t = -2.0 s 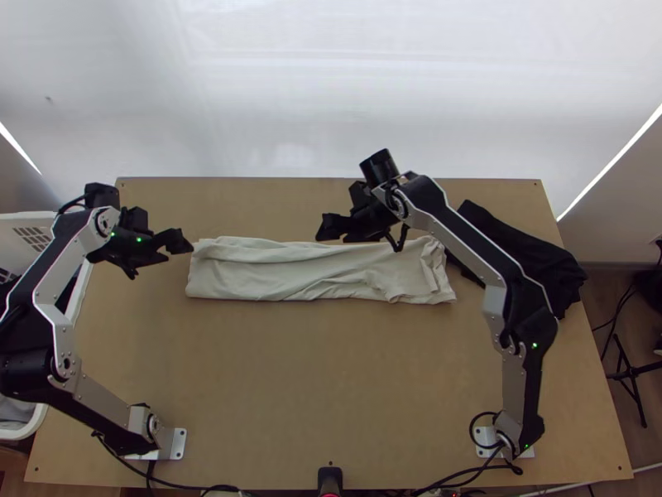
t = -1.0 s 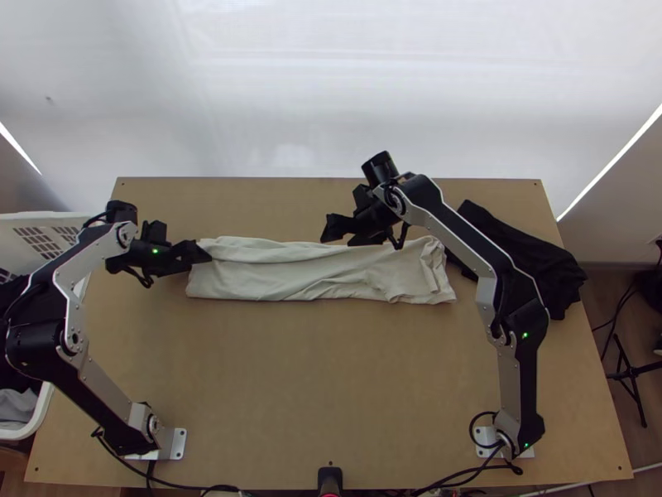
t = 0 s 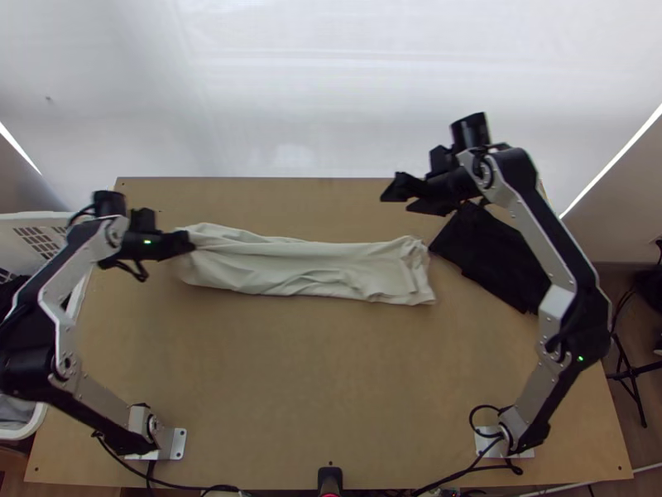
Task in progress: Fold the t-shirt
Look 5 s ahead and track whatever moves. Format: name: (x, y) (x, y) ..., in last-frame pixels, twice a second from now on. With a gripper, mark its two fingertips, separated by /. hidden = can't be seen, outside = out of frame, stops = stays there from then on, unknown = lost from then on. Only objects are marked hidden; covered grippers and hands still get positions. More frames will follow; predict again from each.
cream t-shirt: (305, 267) (250, 267) (275, 264) (284, 266) (294, 268) (301, 269) stops
robot's left gripper: (194, 250)/(195, 250) (129, 254)/(130, 253) (233, 239)/(234, 239) (310, 258)/(317, 259) (335, 234)/(365, 239) (243, 224)/(276, 230) (209, 217)/(244, 222) (205, 216)/(240, 221) (204, 216)/(239, 220) stops
robot's right gripper: (376, 198)/(405, 209) (409, 198)/(437, 211) (416, 198)/(445, 211) (425, 197)/(453, 212) (411, 219)/(439, 231) (346, 246)/(375, 247) (315, 256)/(343, 252) (311, 250)/(335, 246) (321, 243)/(324, 242) (353, 229)/(353, 229) (350, 255)/(364, 253)

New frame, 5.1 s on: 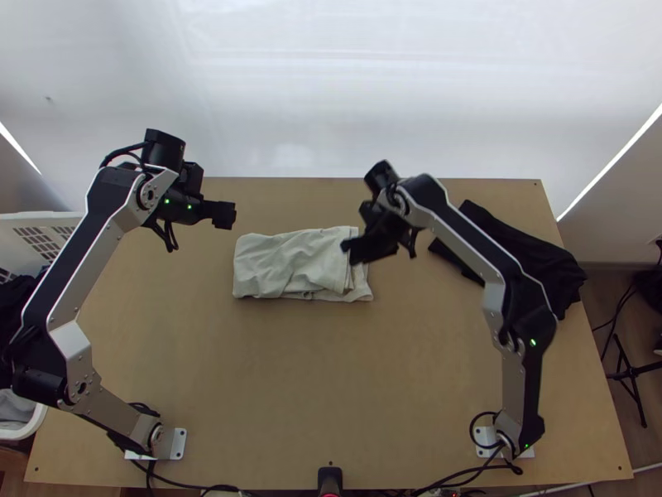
cream t-shirt: (302, 265) (302, 265) (302, 266) (302, 266) (304, 267) (304, 267) (304, 267) (304, 268) (304, 268) (326, 244) (399, 216)
robot's left gripper: (200, 217)/(235, 222) (203, 221)/(238, 225) (202, 221)/(237, 226) (198, 220)/(233, 224) (199, 215)/(234, 220) (205, 210)/(240, 216) (204, 201)/(240, 208) (201, 195)/(238, 202) stops
robot's right gripper: (348, 267)/(362, 265) (335, 293)/(351, 287) (331, 287)/(341, 283) (347, 282)/(348, 282) (350, 291)/(377, 284) (352, 265)/(381, 265) (347, 250)/(374, 253) (348, 263)/(375, 266) (334, 275)/(354, 275) (353, 239)/(356, 239) (419, 202)/(422, 203)

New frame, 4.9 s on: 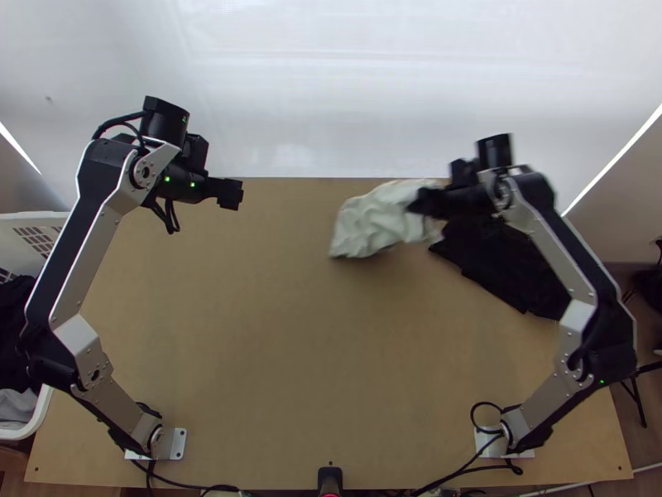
cream t-shirt: (387, 217) (448, 210) (471, 211) (476, 225) (482, 238) (488, 244) (494, 245) stops
robot's left gripper: (205, 194)/(242, 200) (207, 194)/(244, 201) (206, 193)/(244, 200) (203, 193)/(242, 201) (200, 194)/(238, 202) (198, 193)/(236, 201) (198, 193)/(237, 201) (199, 196)/(238, 204) (194, 195)/(233, 203) stops
robot's right gripper: (405, 209)/(408, 210) (460, 192)/(463, 194) (493, 192)/(495, 194) (507, 206)/(509, 208) (516, 236)/(519, 238) (530, 257)/(533, 260) (552, 239)/(582, 259) (525, 205)/(551, 222) (540, 229)/(563, 250) (564, 233)/(583, 246) (532, 272)/(551, 287)

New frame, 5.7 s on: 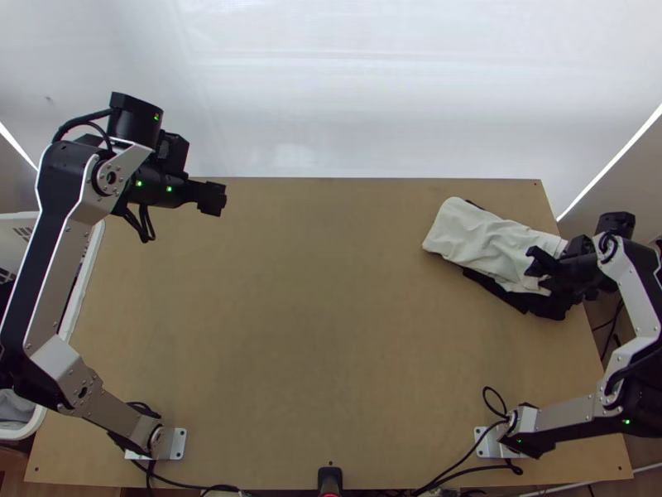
robot's left gripper: (188, 195)/(227, 203) (187, 192)/(227, 201) (188, 191)/(227, 200) (185, 192)/(225, 201) (181, 193)/(221, 202) (181, 192)/(221, 202) (181, 192)/(221, 202) (181, 193)/(221, 202) (175, 183)/(215, 191) (130, 156)/(179, 162) (65, 238)/(118, 238)
robot's right gripper: (523, 272)/(538, 283) (545, 282)/(546, 282) (555, 289)/(567, 297) (561, 240)/(576, 249) (553, 236)/(569, 246) (567, 250)/(568, 250) (574, 249)/(587, 257) (550, 247)/(570, 254) (551, 227)/(589, 239) (540, 184)/(596, 180) (538, 243)/(594, 240)

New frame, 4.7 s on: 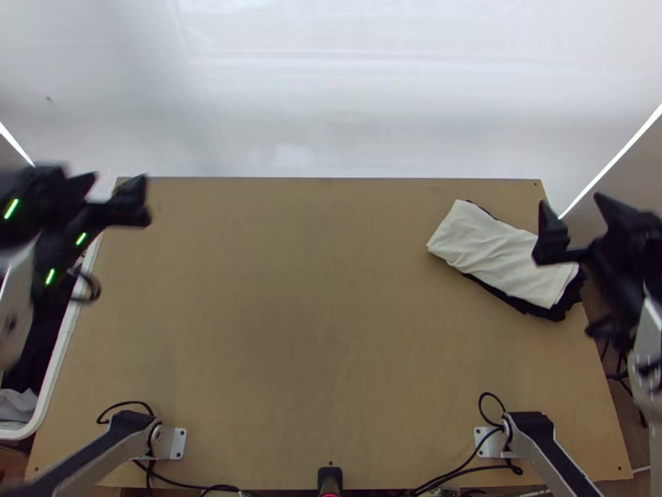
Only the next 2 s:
robot's left gripper: (94, 176)/(147, 178) (69, 266)/(121, 265) (107, 282)/(153, 282) (136, 297)/(176, 298) (141, 300)/(180, 301)
robot's right gripper: (535, 203)/(594, 195) (536, 260)/(590, 259) (502, 284)/(549, 282) (484, 296)/(526, 294) (481, 299)/(523, 296)

